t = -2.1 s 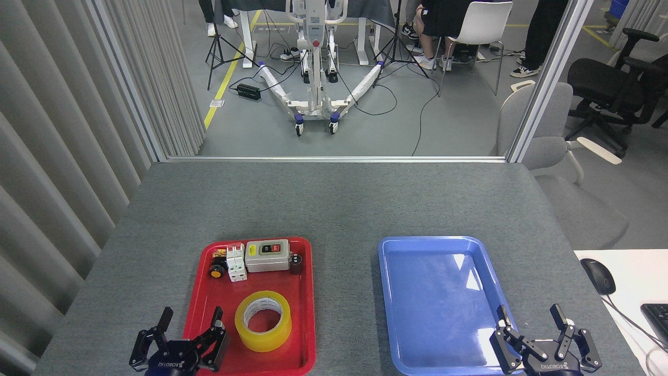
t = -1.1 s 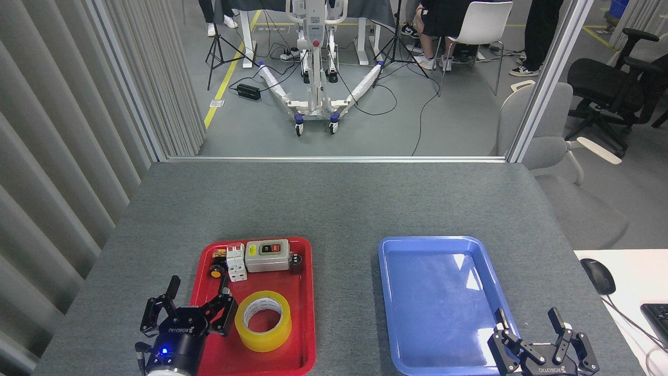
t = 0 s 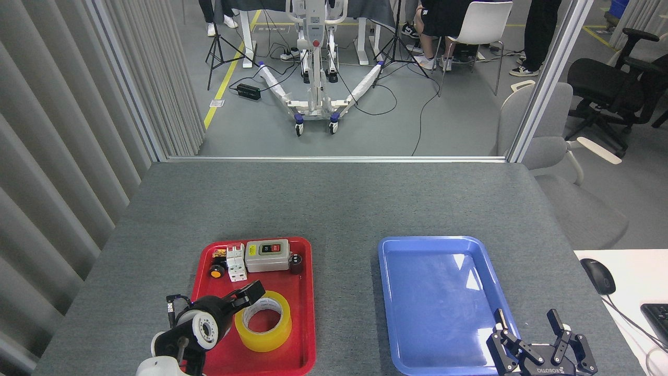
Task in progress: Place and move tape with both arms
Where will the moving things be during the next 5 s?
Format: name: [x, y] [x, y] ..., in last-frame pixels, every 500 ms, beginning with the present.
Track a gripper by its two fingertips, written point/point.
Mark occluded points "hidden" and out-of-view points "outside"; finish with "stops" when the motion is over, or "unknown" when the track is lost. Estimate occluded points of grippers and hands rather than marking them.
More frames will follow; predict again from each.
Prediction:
yellow tape roll: [263, 321] [263, 321] [263, 321] [262, 322] [259, 324] [272, 300] [298, 277] [363, 317] [374, 349] [375, 366] [374, 366]
robot's left gripper: [216, 305]/[252, 285] [216, 301]/[257, 297] [223, 318]/[263, 323] [215, 324]/[254, 324] [236, 322]/[239, 322] [256, 303]/[256, 303] [299, 282]/[299, 282] [370, 320]/[370, 320] [377, 360]/[377, 360] [378, 370]/[378, 370] [377, 370]/[377, 370]
robot's right gripper: [552, 312]/[500, 311] [551, 313]/[500, 312] [550, 313]/[499, 312] [551, 313]/[499, 312] [549, 315]/[497, 314] [546, 315]/[495, 313] [545, 305]/[494, 304] [518, 296]/[480, 313] [524, 302]/[502, 334] [480, 317]/[463, 359] [444, 325]/[430, 372]

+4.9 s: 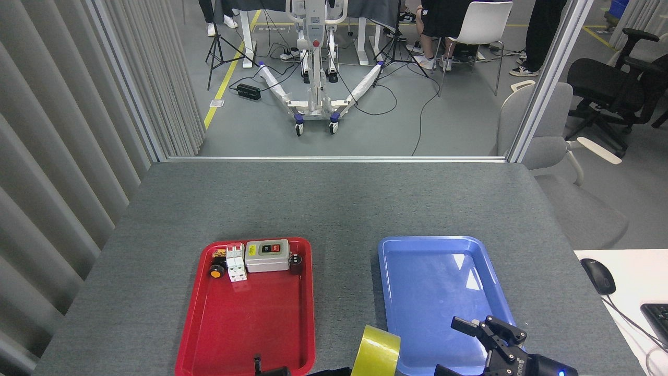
yellow tape roll: [375, 367] [373, 365] [371, 363] [364, 362] [358, 360] [353, 357] [350, 355] [351, 357] [357, 344] [409, 289] [455, 271]
robot's left gripper: [377, 370]/[377, 370] [375, 368]/[375, 368] [373, 367]/[373, 367] [366, 364]/[366, 364] [362, 361]/[362, 361] [358, 357]/[358, 357] [357, 356]/[357, 356] [343, 363]/[343, 364] [326, 348]/[326, 351] [220, 277]/[247, 279] [192, 281]/[235, 269]
robot's right gripper: [451, 324]/[437, 370] [423, 315]/[408, 363] [393, 314]/[379, 363] [372, 314]/[357, 358] [363, 308]/[351, 343] [353, 320]/[348, 334] [352, 323]/[349, 332] [352, 324]/[349, 333] [347, 325]/[344, 334] [431, 255]/[426, 259] [492, 249]/[486, 248]

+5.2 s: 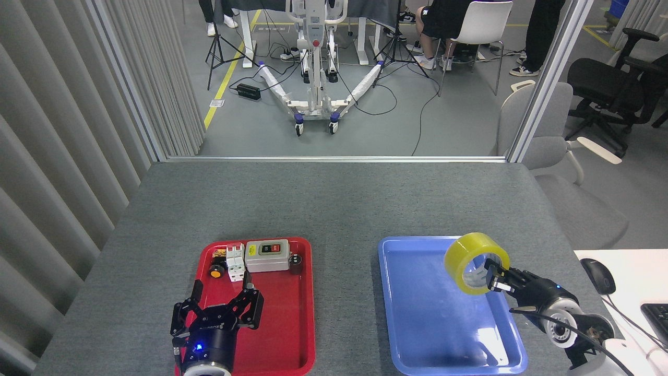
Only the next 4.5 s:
yellow tape roll: [477, 263] [468, 281] [456, 284] [451, 287] [446, 290] [441, 294] stops
robot's left gripper: [198, 279]/[244, 271] [193, 277]/[240, 275] [195, 272]/[241, 271] [198, 272]/[243, 270] [199, 267]/[244, 266] [201, 268]/[245, 266] [200, 268]/[245, 266] [205, 271]/[248, 270] [214, 266]/[256, 267] [210, 263]/[253, 264]
robot's right gripper: [498, 265]/[491, 264] [486, 294]/[479, 291] [479, 292]/[469, 289] [476, 297]/[463, 293] [475, 296]/[456, 290] [489, 262]/[458, 255] [538, 244]/[493, 245] [545, 287]/[496, 288] stops

